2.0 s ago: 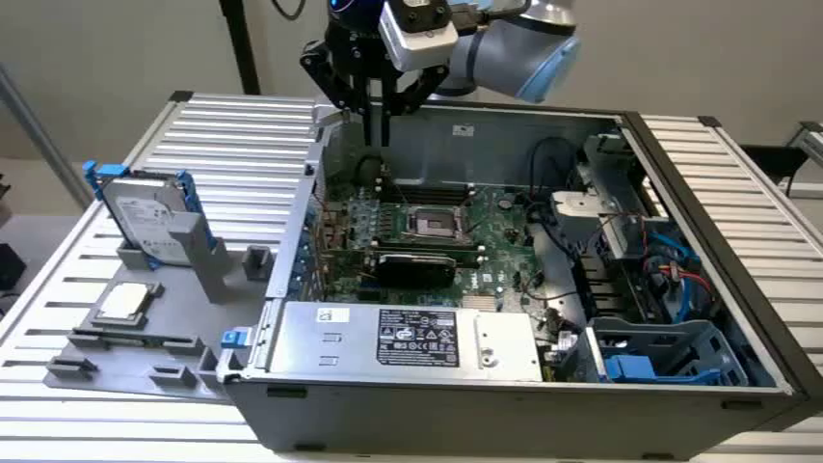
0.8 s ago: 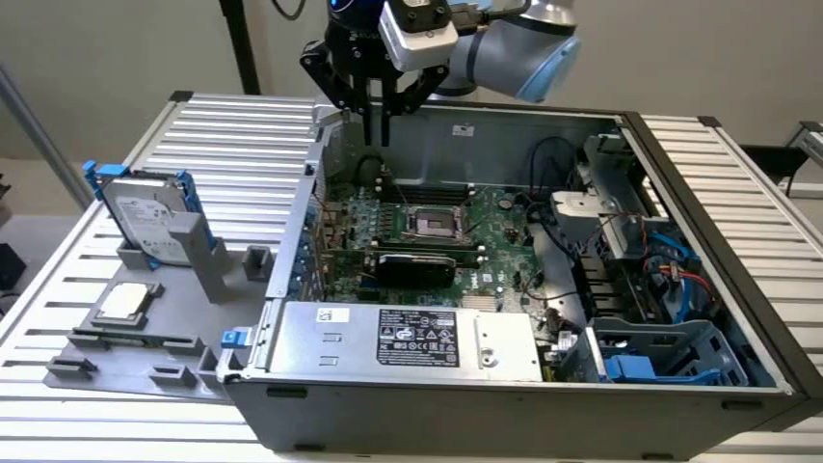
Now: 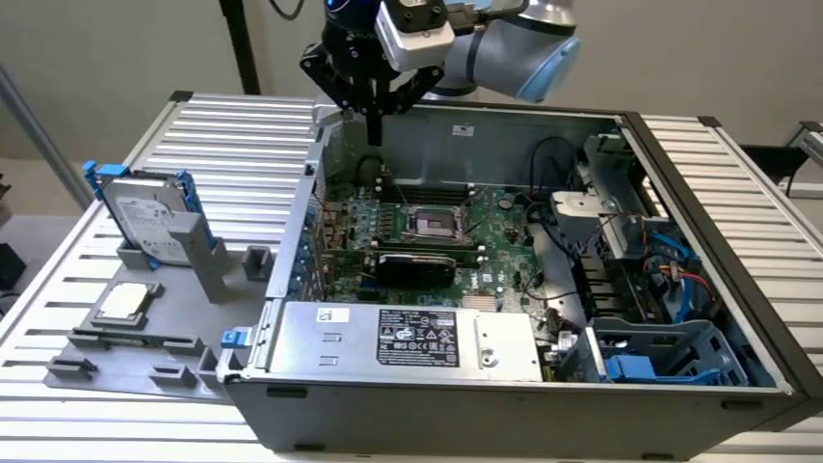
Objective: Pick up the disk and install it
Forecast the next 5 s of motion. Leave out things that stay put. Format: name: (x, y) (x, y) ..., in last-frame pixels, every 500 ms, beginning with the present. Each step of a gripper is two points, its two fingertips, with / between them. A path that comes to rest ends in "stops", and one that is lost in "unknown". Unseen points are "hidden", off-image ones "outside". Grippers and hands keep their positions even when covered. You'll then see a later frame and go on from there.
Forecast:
gripper: (382, 142)/(376, 142) (362, 141)/(361, 141) (340, 140)/(340, 140) (318, 139)/(317, 139) (296, 139)/(295, 139) (274, 138)/(273, 138) (252, 137)/(252, 137) (231, 136)/(230, 136) (211, 134)/(210, 134) (191, 132)/(190, 132) (171, 133)/(170, 133)

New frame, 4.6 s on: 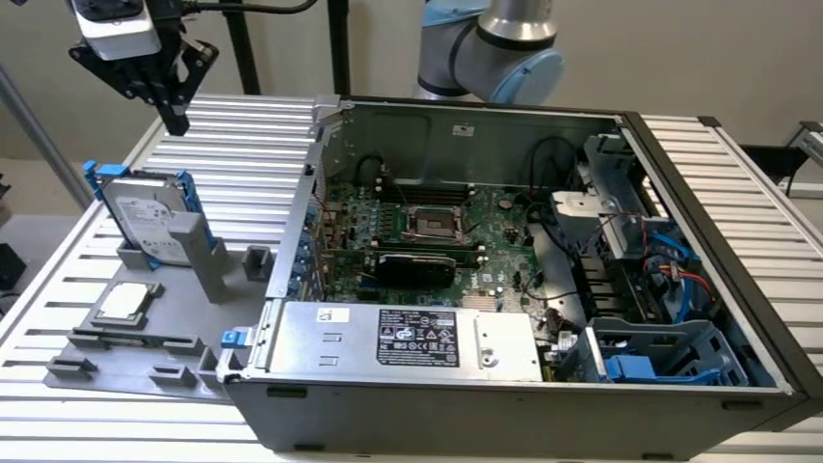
gripper: (187, 132)/(186, 132) (167, 134)/(167, 133) (147, 136)/(146, 136) (125, 138)/(125, 138) (106, 140)/(105, 140) (100, 141)/(99, 141) stops

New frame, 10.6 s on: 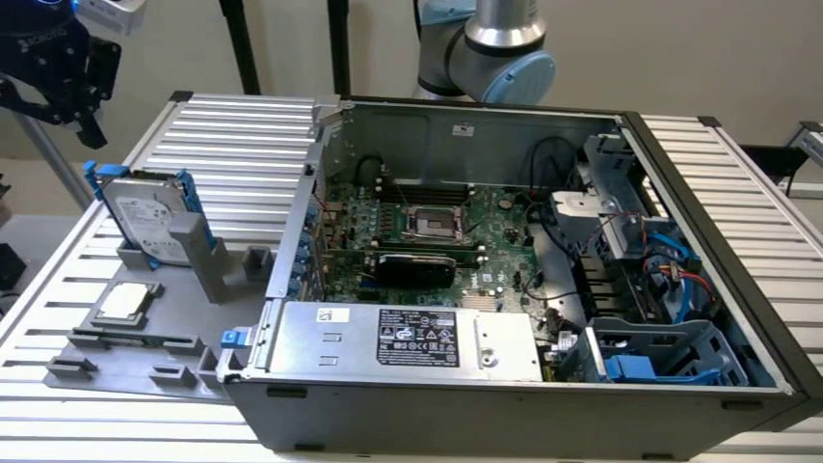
gripper: (98, 145)/(97, 146) (98, 146)/(98, 146) (99, 147)/(98, 148) (99, 149)/(99, 150) (100, 150)/(99, 150) (107, 144)/(93, 157) (113, 145)/(92, 166) (118, 150)/(94, 174) (121, 155)/(98, 180) (126, 161)/(103, 185) (129, 166)/(107, 191)

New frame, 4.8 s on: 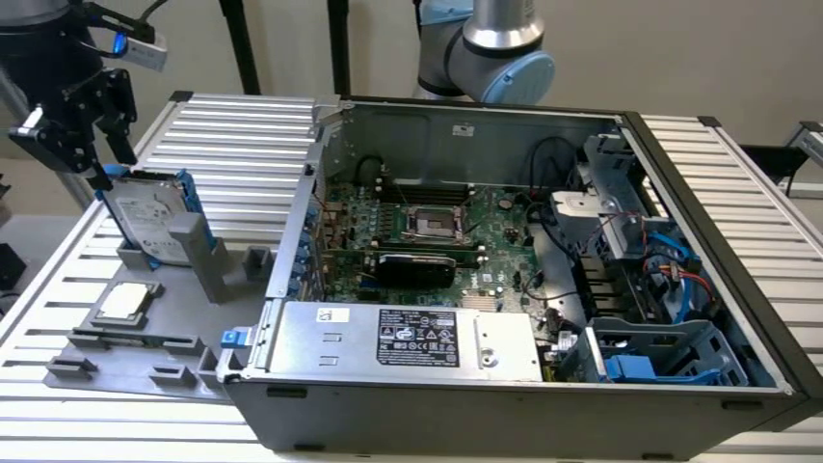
gripper: (128, 164)/(106, 188) (131, 170)/(109, 194) (134, 176)/(113, 200) (136, 182)/(116, 206) (137, 185)/(117, 210) (136, 188)/(119, 209) stops

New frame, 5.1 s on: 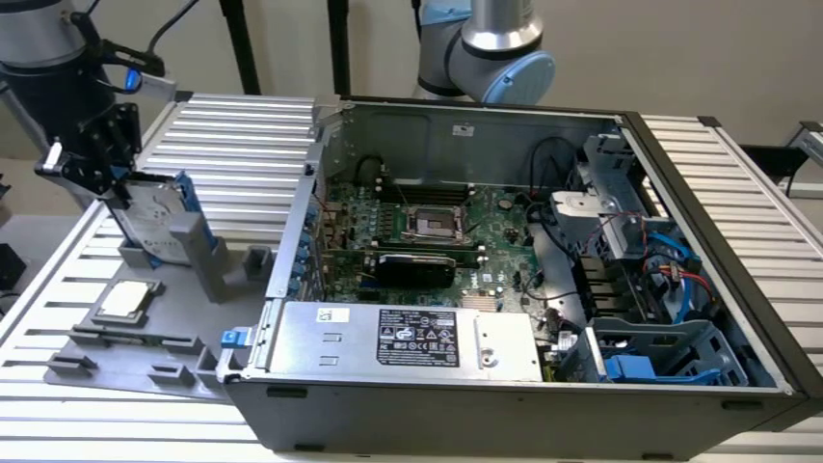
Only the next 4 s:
hard disk in blue caddy: (152, 216) (149, 220) (149, 220) (149, 220) (149, 220) (145, 209) (141, 197) (137, 186) (133, 174)
gripper: (133, 194)/(123, 207) (131, 197)/(121, 210) (131, 197)/(121, 210) (131, 197)/(121, 211) (131, 197)/(121, 211) (130, 197)/(120, 210) (124, 185)/(114, 198) (116, 170)/(105, 183) (109, 154)/(97, 167)

